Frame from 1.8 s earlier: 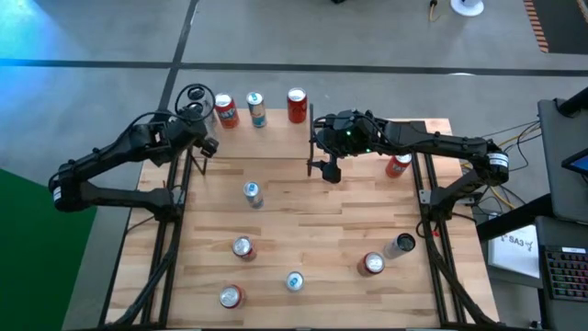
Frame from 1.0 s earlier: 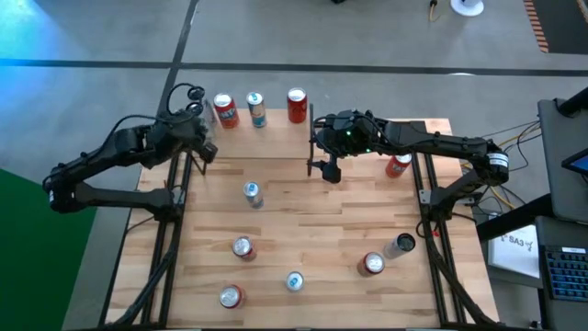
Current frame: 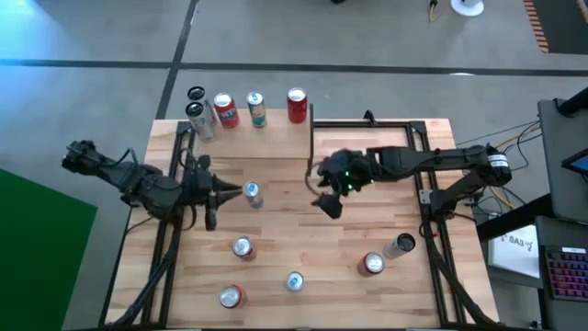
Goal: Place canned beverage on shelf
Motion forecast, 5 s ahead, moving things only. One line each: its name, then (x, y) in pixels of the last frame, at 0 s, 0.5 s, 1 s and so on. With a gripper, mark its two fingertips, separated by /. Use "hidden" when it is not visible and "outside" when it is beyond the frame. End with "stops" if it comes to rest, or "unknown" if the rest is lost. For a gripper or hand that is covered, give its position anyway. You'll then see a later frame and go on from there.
slim silver and blue can: (254, 195) (254, 195) (254, 195) (254, 195) (254, 195) (254, 195) (254, 195) (257, 194) (260, 194) (264, 193) (273, 195)
robot's left gripper: (242, 189)/(242, 192) (247, 200)/(247, 202) (246, 199)/(246, 202) (242, 201)/(242, 202) (248, 196)/(249, 197) (246, 181)/(252, 197) (248, 179)/(255, 196) (251, 182)/(258, 198) (253, 182)/(259, 195) (262, 181)/(267, 195) (272, 181)/(277, 195)
robot's right gripper: (312, 204)/(317, 188) (359, 220)/(370, 203) (374, 222)/(385, 205) (366, 225)/(373, 206) (347, 226)/(349, 204) (342, 227)/(342, 205) (341, 228)/(342, 206) (340, 229)/(340, 207) (336, 230)/(336, 208) (304, 224)/(304, 202) (282, 202)/(285, 181)

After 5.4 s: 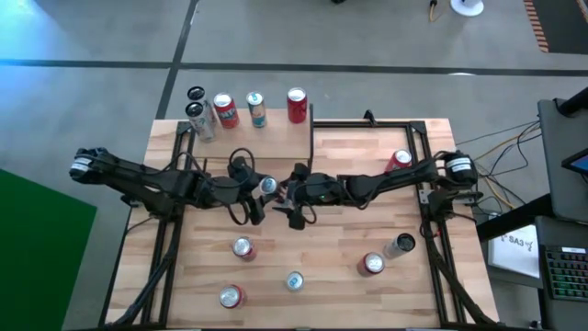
slim silver and blue can: (273, 192) (271, 188) (266, 168) (262, 148) (259, 131) (261, 131) (264, 130) stops
robot's left gripper: (272, 177)/(278, 192) (269, 174)/(277, 193) (249, 160)/(257, 182) (233, 146)/(243, 166) (224, 142)/(234, 163) (224, 142)/(234, 162) (225, 143)/(235, 163) (225, 143)/(236, 163) (231, 146)/(241, 166) (227, 144)/(238, 165) (226, 143)/(236, 164)
robot's right gripper: (272, 207)/(274, 187) (271, 197)/(273, 184) (267, 168)/(270, 156) (254, 144)/(259, 133) (252, 134)/(258, 124) (256, 136)/(263, 126) (257, 136)/(265, 125) (259, 140)/(269, 125) (269, 140)/(279, 123) (281, 138)/(285, 128) (277, 128)/(277, 128)

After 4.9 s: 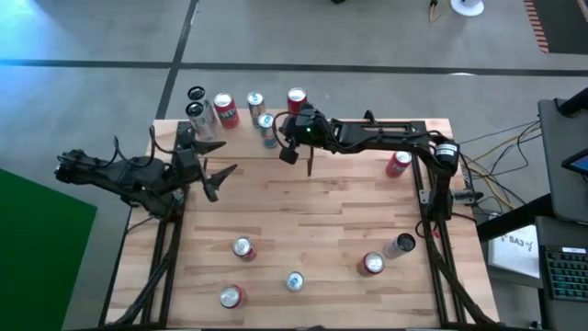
slim silver and blue can: (268, 131) (265, 131) (261, 132) (260, 132) (260, 132) (260, 132) (259, 131) (258, 129) stops
robot's left gripper: (226, 143)/(236, 164) (226, 143)/(237, 164) (227, 144)/(237, 164) (243, 153)/(253, 172) (262, 150)/(267, 157) (268, 146)/(268, 146) (264, 137)/(264, 137) (264, 140)/(264, 140) (246, 136)/(246, 136) (248, 131)/(248, 131) (248, 125)/(248, 125)
robot's right gripper: (278, 129)/(278, 129) (273, 128)/(273, 128) (269, 128)/(269, 128) (278, 126)/(278, 126) (296, 130)/(296, 130) (303, 132)/(303, 132) (303, 133)/(303, 133) (304, 136)/(304, 136) (302, 134)/(302, 134) (282, 129)/(282, 129) (278, 127)/(278, 127)

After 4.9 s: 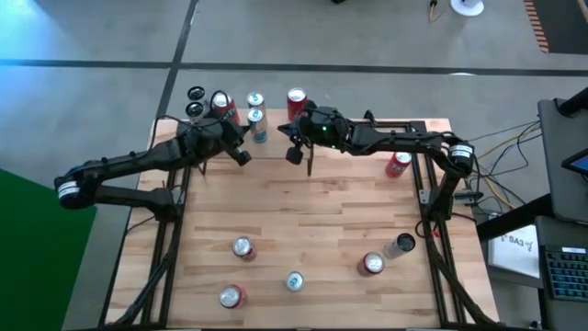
robot's left gripper: (249, 127)/(249, 127) (241, 122)/(241, 122) (236, 118)/(236, 118) (185, 109)/(186, 109) (184, 121)/(184, 121) (181, 119)/(181, 119) (179, 124)/(179, 124) (184, 131)/(184, 131) (188, 131)/(188, 131) (177, 120)/(177, 120) (181, 117)/(181, 117)

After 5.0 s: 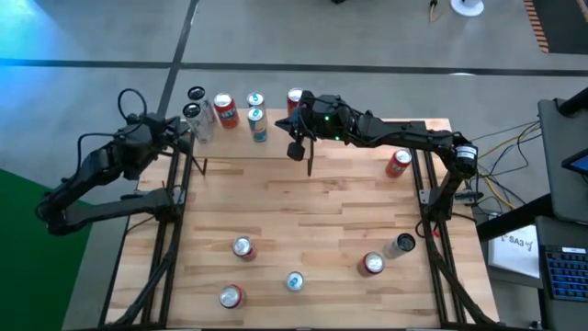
robot's left gripper: (181, 117)/(181, 117) (180, 115)/(180, 115) (182, 127)/(182, 127) (199, 133)/(199, 133) (195, 126)/(195, 126) (197, 124)/(197, 124) (199, 121)/(199, 121) (182, 102)/(182, 102) (183, 103)/(183, 103) (181, 107)/(181, 107) (182, 113)/(182, 113)
robot's right gripper: (275, 124)/(275, 124) (260, 117)/(260, 117) (236, 108)/(236, 108) (244, 111)/(244, 111) (247, 113)/(248, 113) (251, 118)/(251, 118) stops

